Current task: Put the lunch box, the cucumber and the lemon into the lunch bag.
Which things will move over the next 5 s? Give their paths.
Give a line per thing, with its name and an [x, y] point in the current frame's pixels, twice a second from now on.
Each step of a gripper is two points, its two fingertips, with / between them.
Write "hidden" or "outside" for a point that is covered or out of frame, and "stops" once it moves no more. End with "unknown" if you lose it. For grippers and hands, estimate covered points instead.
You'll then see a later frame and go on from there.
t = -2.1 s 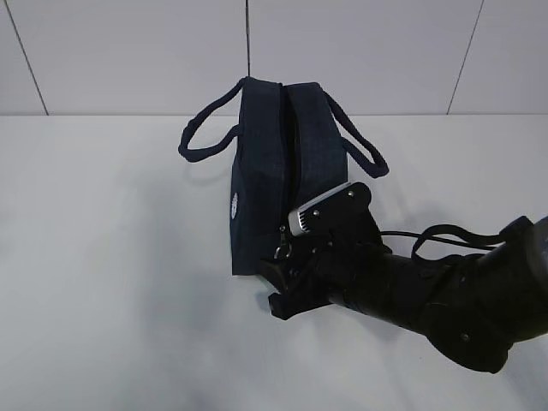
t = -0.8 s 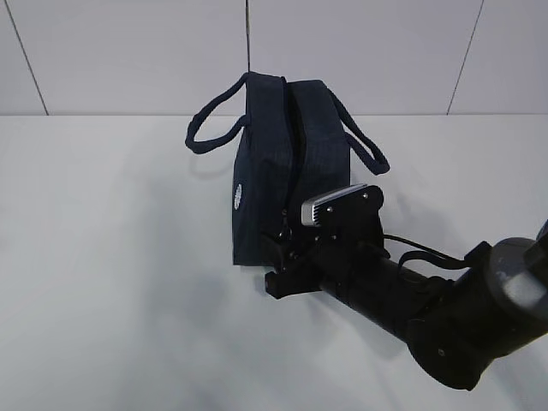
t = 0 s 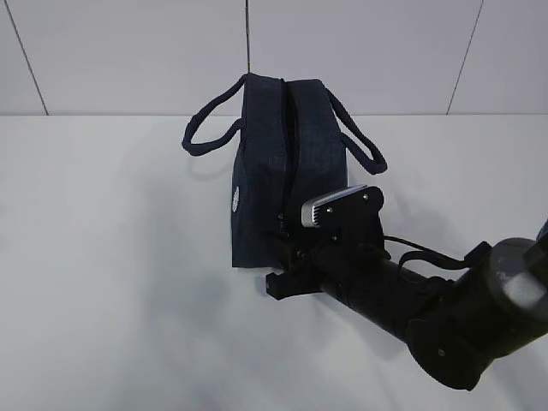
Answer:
robot's right gripper: [270, 241]/[289, 233] [271, 243]/[287, 236] [272, 242]/[286, 236] [275, 242]/[284, 238] [282, 242]/[289, 239] [285, 245]/[287, 244] [285, 249]/[286, 249] [282, 226]/[283, 225] [283, 258]/[301, 249] [272, 273]/[302, 256] [260, 272]/[289, 254]

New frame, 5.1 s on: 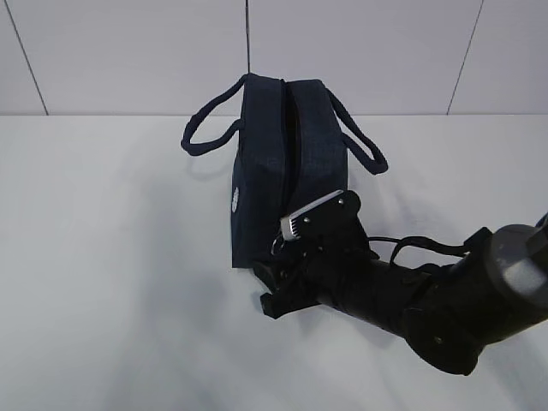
robot's left gripper: outside outside outside outside outside outside outside outside [21, 187]/[38, 196] [64, 194]/[79, 202] [111, 203]/[124, 211]
robot's right gripper: [258, 268]/[287, 250] [259, 259]/[287, 243] [265, 253]/[282, 244] [267, 252]/[281, 244] [270, 251]/[279, 246] [280, 252]/[283, 250] [281, 241]/[282, 240] [284, 226]/[285, 225] [296, 231]/[297, 230] [294, 222]/[296, 221] [296, 204]/[297, 203]

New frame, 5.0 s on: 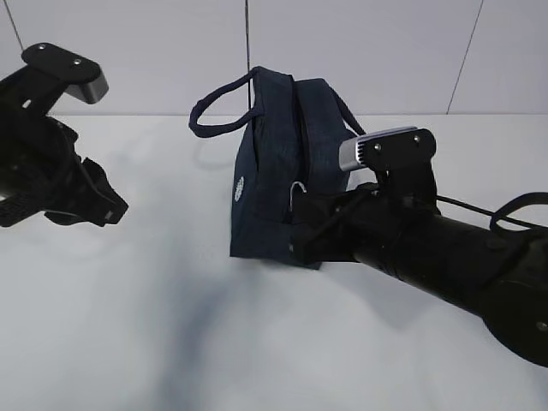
navy lunch bag: [294, 167] [286, 166] [283, 166] [283, 165] [284, 165] [286, 164] [289, 164] stops
robot's left gripper: [109, 202]/[122, 211] [137, 199]/[149, 207] [173, 197]/[185, 204] [201, 192]/[217, 204] [202, 195]/[226, 207] [210, 195]/[238, 217] [222, 188]/[248, 210] [245, 181]/[269, 202] [256, 193]/[257, 193] stops
robot's right gripper: [296, 205]/[297, 205] [283, 166]/[284, 166] [276, 144]/[278, 144] [276, 140]/[278, 140] [286, 136]/[287, 136] [292, 134]/[293, 134] [296, 133]/[297, 133] [297, 132]/[299, 132] [301, 129]/[302, 129] [322, 104]/[323, 104] [330, 75]/[331, 75]

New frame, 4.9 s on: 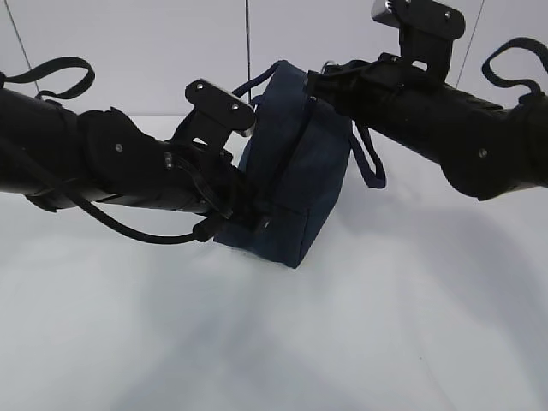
navy lunch bag: [291, 164] [290, 164] [290, 166] [293, 170] [299, 173] [292, 172] [281, 171] [280, 171] [284, 171] [284, 171] [279, 172]
robot's left gripper: [257, 194]/[258, 194] [257, 196]/[258, 196] [257, 199]/[258, 199] [257, 201]/[258, 201] [257, 206]/[271, 215] [221, 150]/[244, 158] [193, 78]/[217, 76] [225, 83]/[247, 83] [242, 103]/[263, 100] [249, 98]/[270, 94] [245, 87]/[266, 81]
robot's right gripper: [329, 79]/[331, 79] [323, 59]/[324, 59] [315, 64]/[316, 64] [329, 79]/[330, 79] [331, 82]/[332, 82] [327, 71]/[328, 71] [322, 79]/[323, 79] stops

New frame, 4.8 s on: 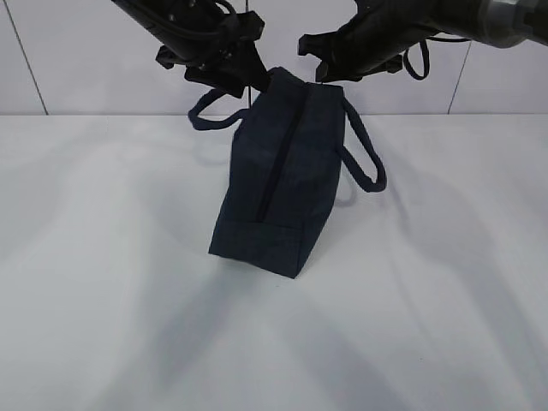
navy lunch bag: [282, 171] [277, 172] [273, 174] [263, 180] [253, 179] [249, 179] [246, 180] [243, 181] [238, 183] [230, 183] [226, 182]
robot's left gripper: [246, 92]/[267, 87] [245, 90]/[266, 84] [258, 125]/[276, 119] [261, 140]/[261, 140] [251, 124]/[251, 124] [251, 124]/[251, 124] [251, 124]/[251, 124] [249, 125]/[249, 125] [237, 130]/[237, 130] [217, 133]/[238, 132] [172, 96]/[201, 98]
robot's right gripper: [321, 77]/[322, 77] [321, 77]/[322, 77] [321, 77]/[322, 77] [319, 80]/[320, 80] [317, 88]/[318, 88] [312, 117]/[313, 117] [306, 129]/[307, 129] [303, 128]/[304, 128] [302, 113]/[307, 114] [299, 54]/[318, 57] [319, 46]/[338, 48]

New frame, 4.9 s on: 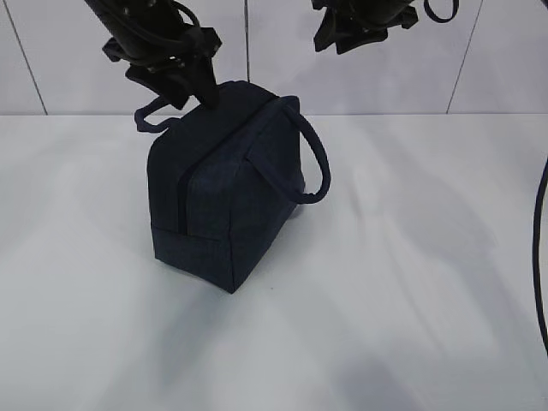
robot's left gripper: [192, 105]/[219, 105] [125, 83]/[157, 88] [42, 22]/[76, 26] [15, 39]/[47, 40] outside outside stops
robot's right gripper: [317, 46]/[336, 49] [323, 16]/[343, 21] [387, 8]/[412, 10] outside outside stops

